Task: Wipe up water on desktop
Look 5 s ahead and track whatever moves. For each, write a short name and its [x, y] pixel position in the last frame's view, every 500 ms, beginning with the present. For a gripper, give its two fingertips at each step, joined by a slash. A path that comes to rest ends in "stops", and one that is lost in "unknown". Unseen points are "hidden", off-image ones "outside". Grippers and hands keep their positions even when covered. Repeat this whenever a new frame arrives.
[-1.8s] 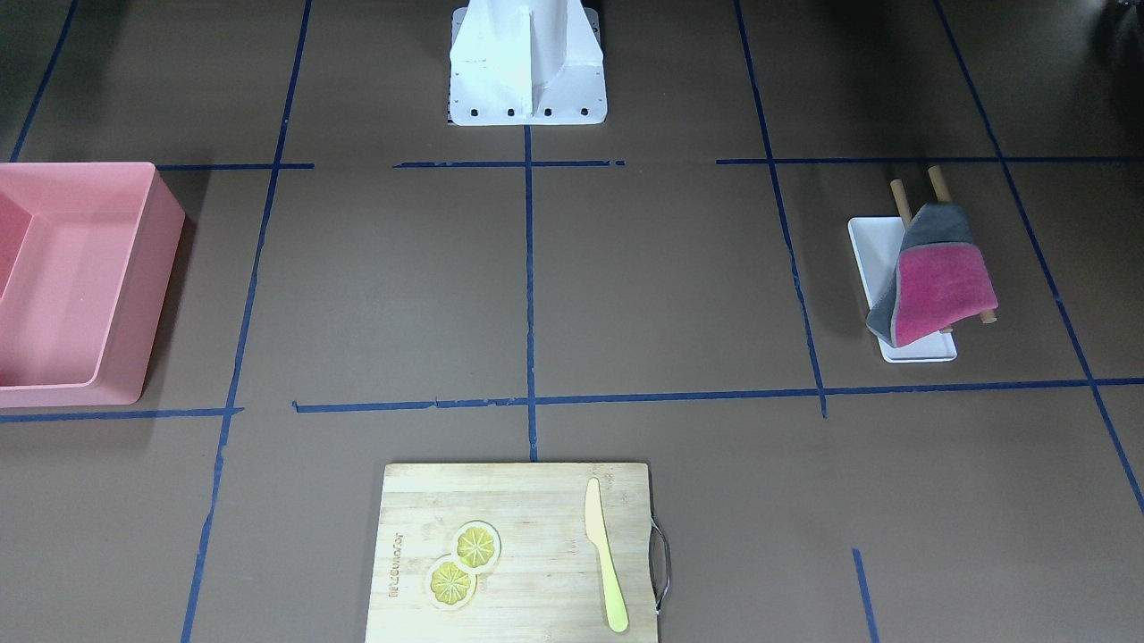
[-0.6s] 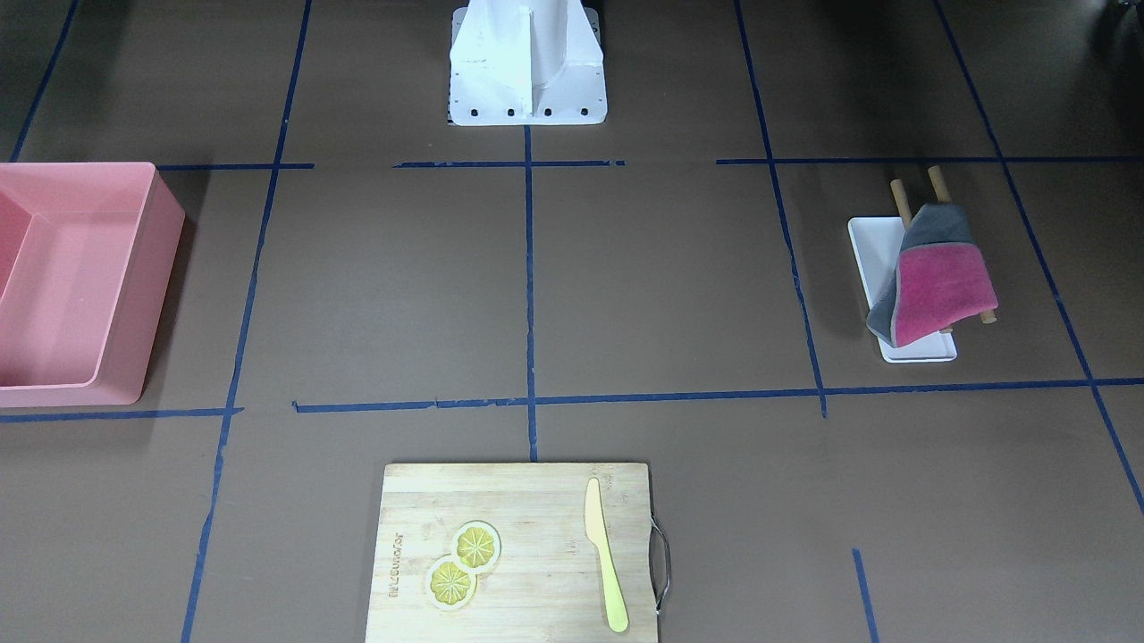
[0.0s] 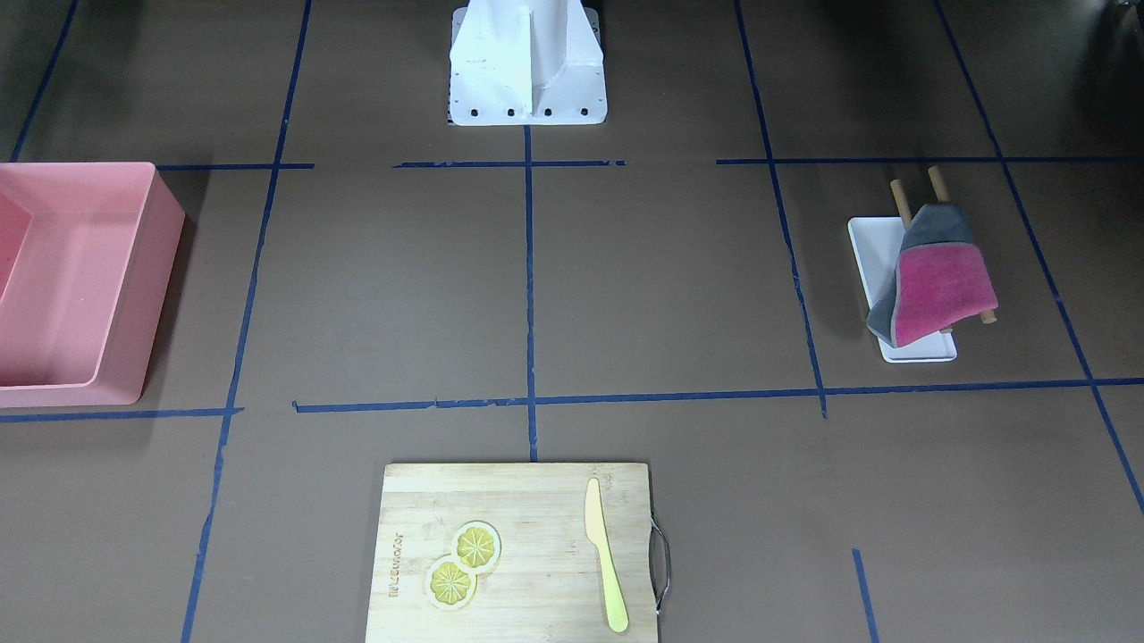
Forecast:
pink and grey cloth: [933, 280] [933, 280] [933, 280] [933, 280] [935, 280] [937, 279] [941, 277] [947, 272] [949, 268] [924, 266] [898, 265]
robot's left gripper: outside [1094, 247]/[1037, 237] [1022, 256]/[972, 247] [1001, 259]/[956, 250] [990, 258]/[959, 252] [985, 258]/[960, 253] [975, 251]/[965, 249] [969, 245]/[964, 244] [990, 235]/[989, 235] [1006, 232]/[1004, 231] [960, 227]/[958, 227]

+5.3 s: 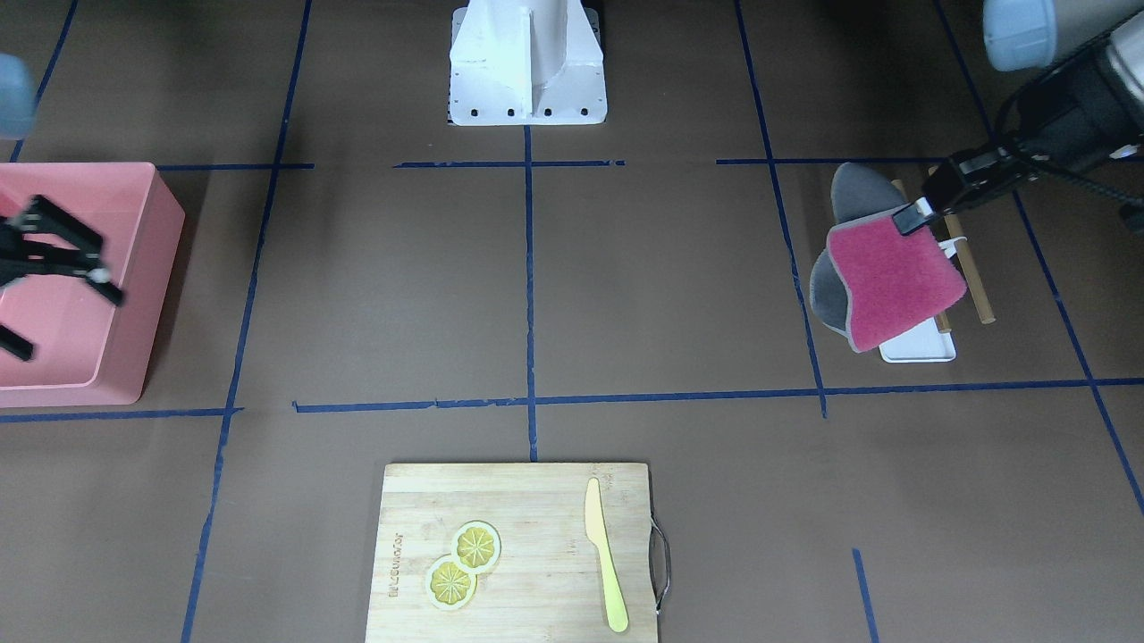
pink and grey cloth: [881, 264] [776, 278] [672, 291] [631, 274] [592, 259] [589, 257] [587, 256] [585, 256] [583, 257] [553, 235] [518, 210]
robot's left gripper: [901, 226]/[899, 226] [781, 257]/[780, 258] [680, 256]/[679, 257] [621, 244]/[620, 244] [594, 228]/[592, 229] [587, 219]/[585, 220] [587, 219]/[586, 220] [589, 220]/[587, 221] [591, 217]/[583, 221] [628, 213]/[589, 233] [768, 225]/[726, 249]
robot's right gripper: [120, 298]/[39, 346] [410, 265]/[337, 315] [552, 202]/[486, 252] [580, 184]/[518, 232] [584, 182]/[524, 229] [586, 182]/[528, 227] [587, 182]/[535, 223] [573, 201]/[562, 210] [569, 202]/[568, 203] [565, 191]/[564, 192] [523, 159]/[522, 160]

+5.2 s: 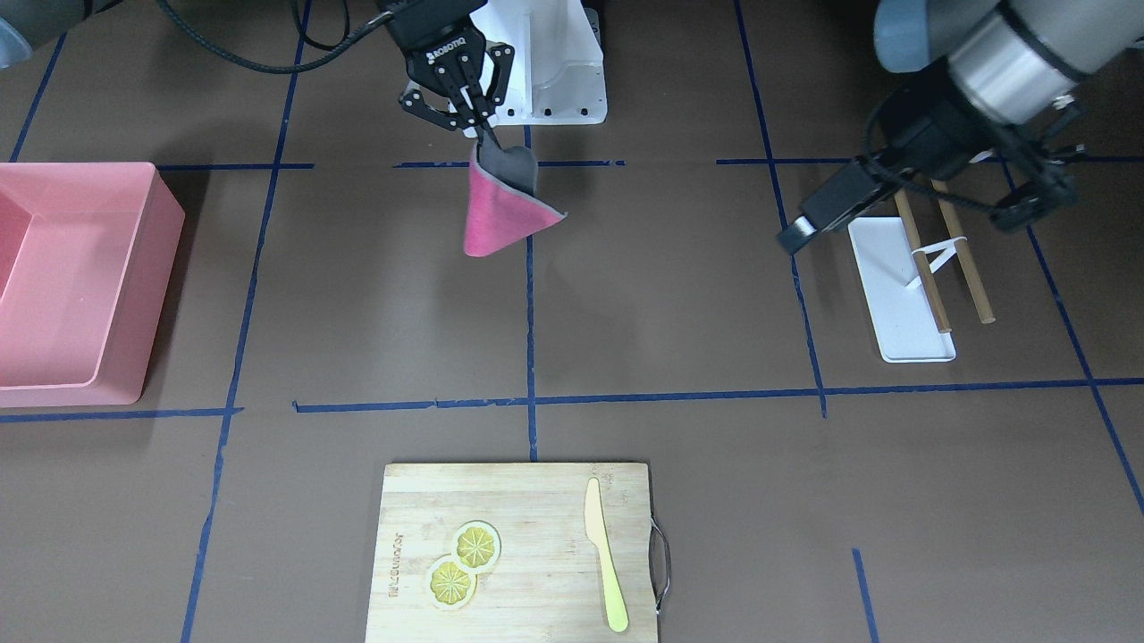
pink and grey cloth: [504, 200] [435, 205] [385, 218] [377, 248] [368, 278] [335, 313] [334, 322] [391, 282] [437, 232] [391, 262] [296, 270]
robot's left gripper: [828, 225]/[785, 245] [958, 212]/[909, 222] [1122, 215]/[1062, 219] outside/[1098, 218] outside/[1096, 214] outside/[1095, 214] outside/[1097, 218] outside/[1100, 221] stops
robot's right gripper: [497, 150]/[496, 151] [431, 162]/[429, 163] [389, 175]/[387, 176] [387, 200]/[385, 200] [340, 282]/[338, 282] [267, 348]/[265, 348] [295, 340]/[293, 340] [367, 290]/[365, 290] [413, 233]/[412, 233] [363, 272]/[362, 272] [283, 325]/[281, 325]

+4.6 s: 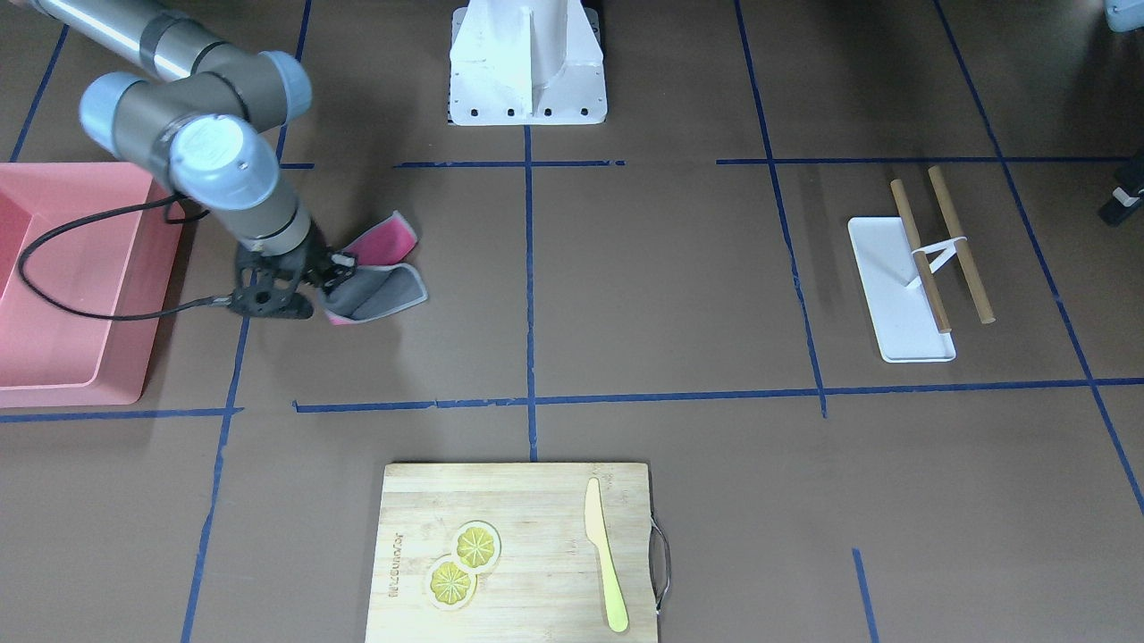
pink and grey cloth: [375, 273] [268, 269] [161, 264] [73, 263] [63, 271] [53, 280] [48, 290] [52, 301] [56, 312] stops
robot's left gripper: outside/[1108, 219] outside/[1107, 217] outside/[1108, 217] outside/[1110, 218] outside/[1128, 205] outside outside outside outside outside outside
robot's right gripper: [337, 289]/[336, 289] [270, 330]/[269, 330] [189, 289]/[187, 289] outside outside outside outside outside outside outside outside

